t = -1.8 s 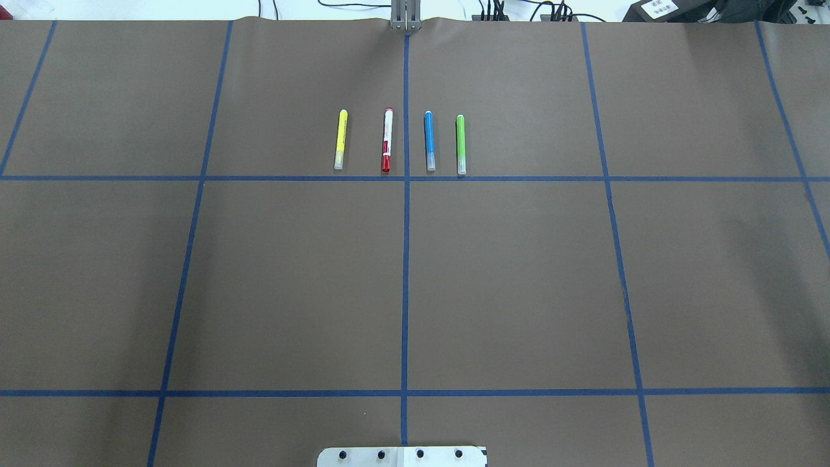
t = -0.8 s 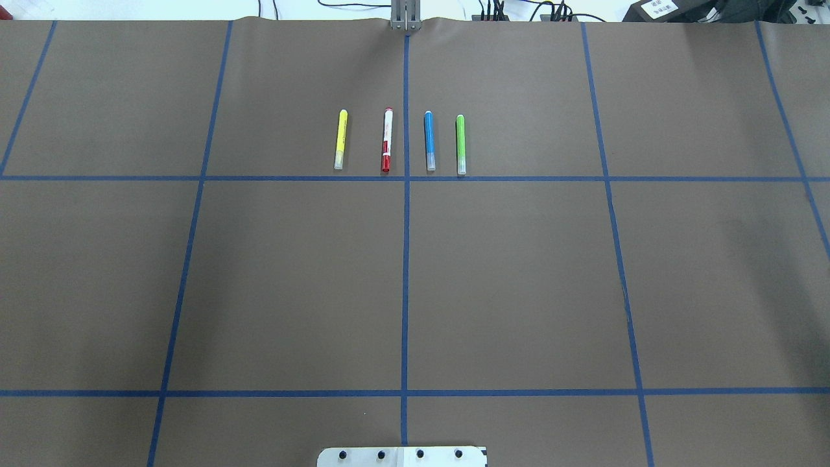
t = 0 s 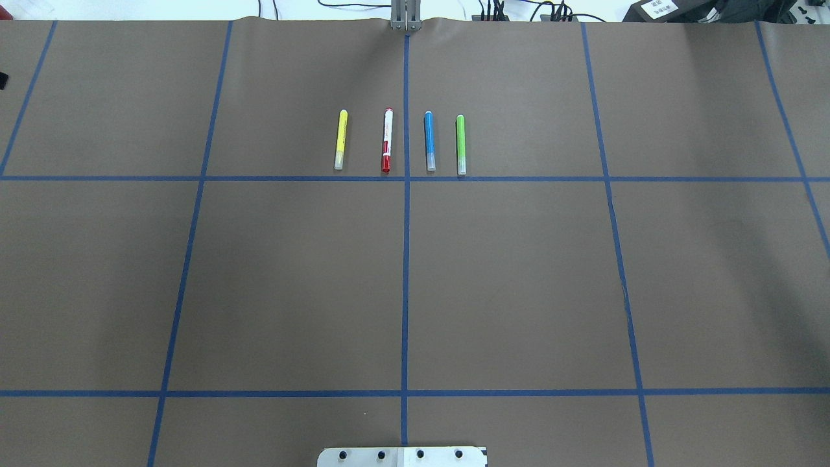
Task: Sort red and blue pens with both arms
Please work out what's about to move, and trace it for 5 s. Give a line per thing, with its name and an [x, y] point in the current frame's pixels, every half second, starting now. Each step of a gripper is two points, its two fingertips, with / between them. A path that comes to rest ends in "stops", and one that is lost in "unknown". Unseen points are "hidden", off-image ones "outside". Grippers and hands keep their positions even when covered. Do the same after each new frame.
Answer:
robot's left gripper: outside/[2, 87] [151, 104]/[186, 123] [238, 109]/[279, 126] [313, 130]/[357, 139] [350, 138]/[395, 141] [364, 153]/[406, 158] [370, 156]/[404, 162] [380, 162]/[395, 164] [382, 165]/[396, 167] stops
robot's right gripper: outside [778, 146]/[829, 148] [764, 144]/[815, 146] stops

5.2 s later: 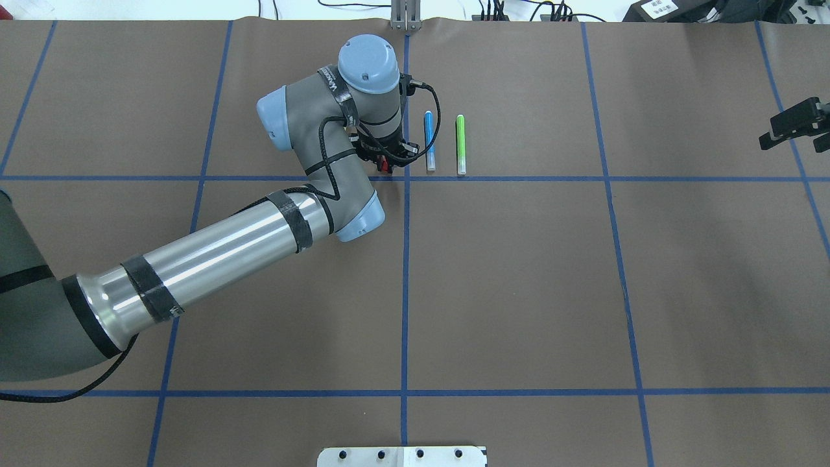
red and white pen: [388, 140] [395, 130] [375, 110] [303, 84] [177, 55] hidden hidden hidden hidden hidden hidden
robot's left gripper: [384, 168]/[392, 169] [394, 159]/[402, 160] [375, 142]/[384, 144] [284, 121]/[293, 125] [156, 106]/[166, 111] outside outside outside outside outside outside

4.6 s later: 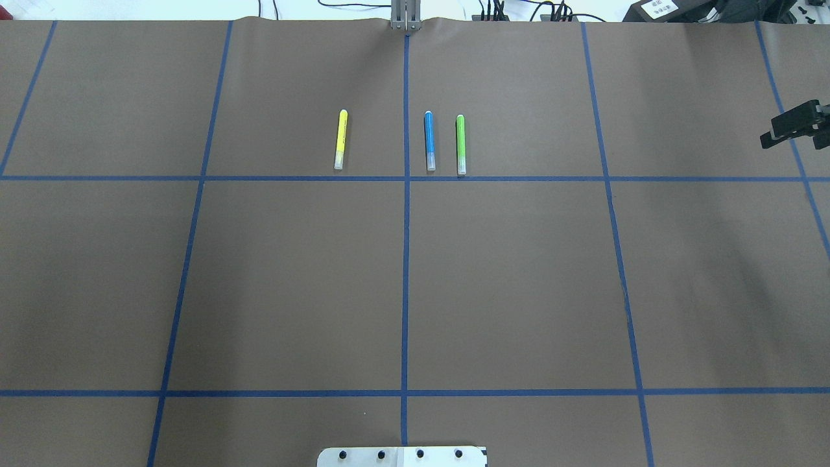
robot's right gripper: [764, 143]/[814, 144] [762, 141]/[810, 141] [761, 139]/[809, 139] [760, 139]/[809, 138] [759, 141]/[807, 139] [758, 140]/[806, 138] [757, 139]/[805, 137] [757, 139]/[805, 137] [757, 140]/[805, 138] [757, 140]/[806, 139] [748, 135]/[797, 135]

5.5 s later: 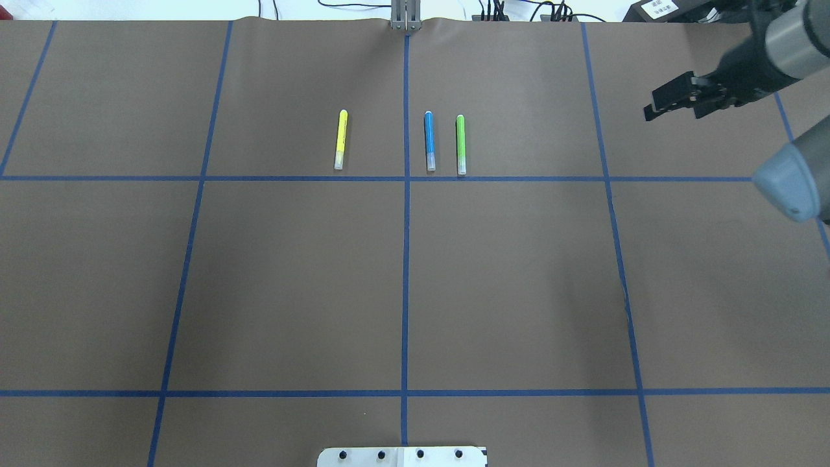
robot's right gripper: [652, 117]/[699, 114] [533, 108]/[582, 107] [454, 106]/[503, 108] [413, 129]/[461, 132] [404, 147]/[446, 149] [414, 163]/[440, 165] [423, 170]/[441, 170] stops

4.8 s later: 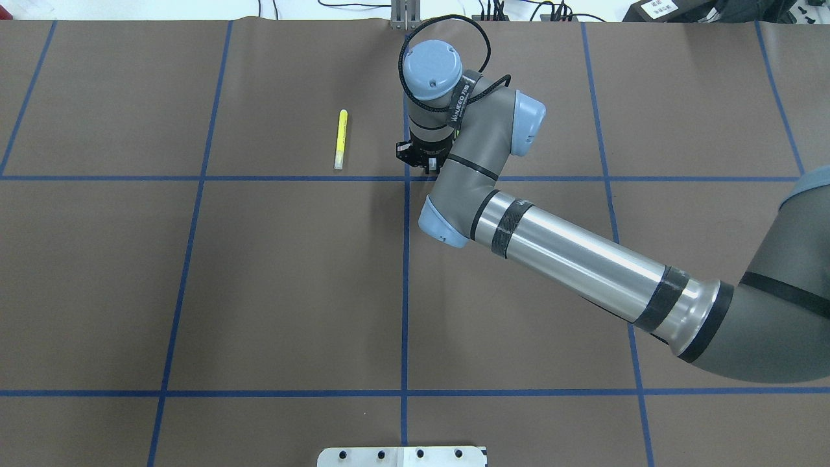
blue pen: [431, 141] [423, 121] [438, 84] [490, 53] [578, 52] [685, 70] [760, 87] hidden hidden hidden hidden
robot's right gripper: [429, 171]/[439, 171] [423, 162]/[431, 162] [422, 117]/[431, 118] [482, 87]/[491, 87] [578, 82]/[587, 83] [682, 101]/[691, 102] [816, 149]/[826, 151] outside outside outside outside

